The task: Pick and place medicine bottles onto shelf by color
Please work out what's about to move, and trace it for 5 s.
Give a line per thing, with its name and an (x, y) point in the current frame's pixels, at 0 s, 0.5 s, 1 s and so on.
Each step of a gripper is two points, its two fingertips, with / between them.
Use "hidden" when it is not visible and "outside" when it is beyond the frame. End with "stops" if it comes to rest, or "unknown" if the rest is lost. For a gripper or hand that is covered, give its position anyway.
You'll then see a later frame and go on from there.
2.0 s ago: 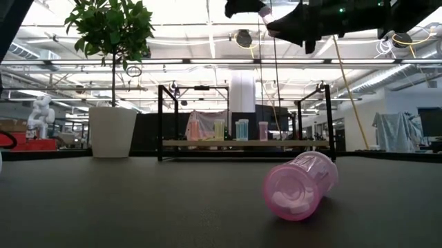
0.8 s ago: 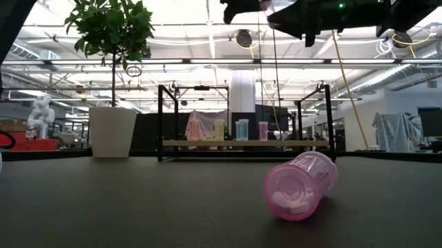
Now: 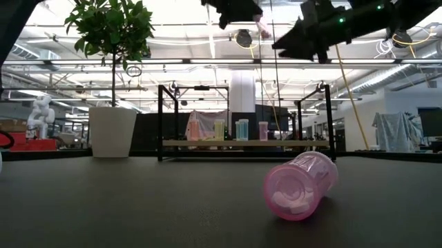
pink medicine bottle: (262, 27) (269, 89) (267, 120) (265, 123) (264, 125) (266, 128) stops
left gripper: (262, 12)/(259, 18) (272, 79)/(269, 82) (272, 110)/(269, 111) (270, 113)/(267, 114) (270, 115)/(266, 116) (271, 118)/(268, 118) (272, 118)/(269, 119) (272, 118)/(269, 119) (272, 118)/(269, 119) (272, 119)/(267, 119) (271, 119)/(264, 118)
right gripper: (271, 47)/(278, 55) (282, 41)/(290, 52) (286, 37)/(295, 48) (286, 39)/(296, 50) (286, 38)/(296, 49) (286, 38)/(296, 48) (286, 38)/(296, 48) (286, 37)/(296, 48) (286, 37)/(296, 48) (285, 35)/(294, 48) (284, 26)/(290, 40)

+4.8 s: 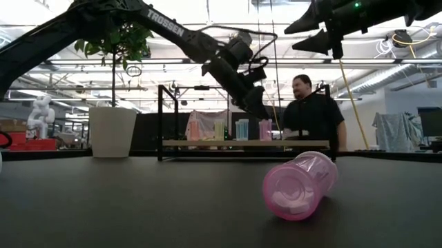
left gripper: (271, 119)/(264, 118) outside outside outside (82, 26)/(77, 25) outside outside outside (95, 68)/(86, 39) (107, 55)/(98, 22) (110, 49)/(101, 14)
right gripper: (284, 32)/(292, 48) (284, 16)/(286, 29) (285, 0)/(280, 10) (262, 8)/(262, 20) (217, 13)/(221, 28) (167, 6)/(169, 22) (153, 25)/(164, 41) (191, 56)/(207, 72) outside outside outside

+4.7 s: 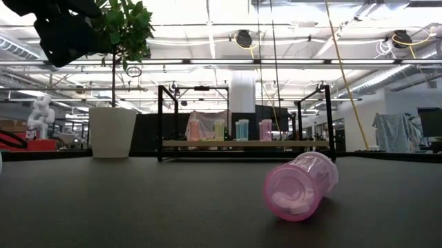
orange medicine bottle: hidden hidden hidden hidden hidden (316, 90) (301, 72) (277, 42) (258, 18) stops
left gripper: (112, 50)/(102, 15) (108, 49)/(100, 13) (104, 48)/(97, 11) (116, 41)/(110, 9) (151, 27)/(144, 8) (186, 13)/(178, 7) outside outside outside (262, 2)/(256, 8) (263, 4)/(257, 9)
right gripper: outside outside outside outside outside (304, 87)/(318, 94) (291, 70)/(301, 76) (271, 42)/(273, 46) (254, 18)/(251, 22) stops

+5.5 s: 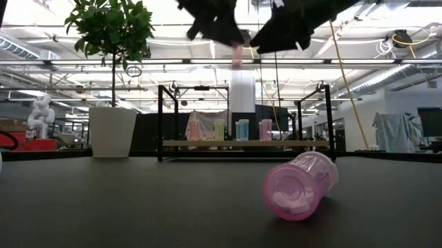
orange medicine bottle: (238, 54) (215, 91) (196, 120) (194, 129) stops
black-framed wooden shelf: (247, 131) (247, 131) (246, 131) (237, 131) stops
left gripper: (244, 43)/(236, 45) (222, 82)/(216, 83) (204, 110)/(200, 111) (204, 113)/(199, 113) outside outside outside outside outside outside outside
right gripper: (249, 45)/(257, 52) (254, 63)/(265, 69) (257, 72)/(269, 79) (256, 72)/(268, 80) outside outside outside outside outside outside outside

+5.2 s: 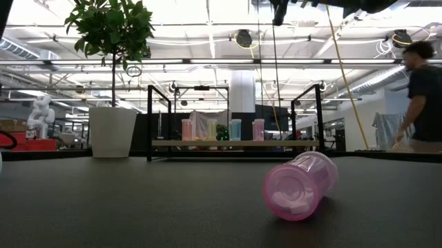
orange medicine bottle: hidden hidden hidden hidden hidden (219, 33) (190, 90) (181, 121) (181, 128) stops
left gripper: outside outside outside outside outside (218, 25)/(213, 29) (190, 80)/(185, 83) (182, 112)/(177, 114) (182, 119)/(178, 121) (183, 117)/(178, 123) (195, 94)/(187, 103)
right gripper: outside outside outside (251, 0)/(250, 0) (250, 5)/(249, 9) (251, 27)/(252, 44) (251, 36)/(254, 55) (251, 35)/(254, 55) (251, 37)/(255, 57) (251, 39)/(255, 58) (258, 38)/(260, 59)

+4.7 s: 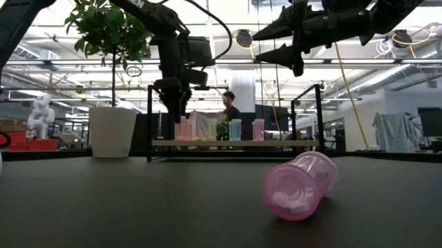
left gripper: (184, 116)/(178, 123) (202, 80)/(193, 89) (220, 44)/(208, 54) (231, 22)/(218, 34) outside outside outside outside outside outside outside
right gripper: (251, 39)/(255, 58) (262, 38)/(264, 59) (273, 36)/(273, 61) (280, 42)/(282, 67) (263, 52)/(273, 77) (207, 57)/(227, 86) (291, 103)/(320, 133) (233, 100)/(261, 132) (234, 118)/(260, 144) (225, 118)/(249, 143) (220, 116)/(243, 141)

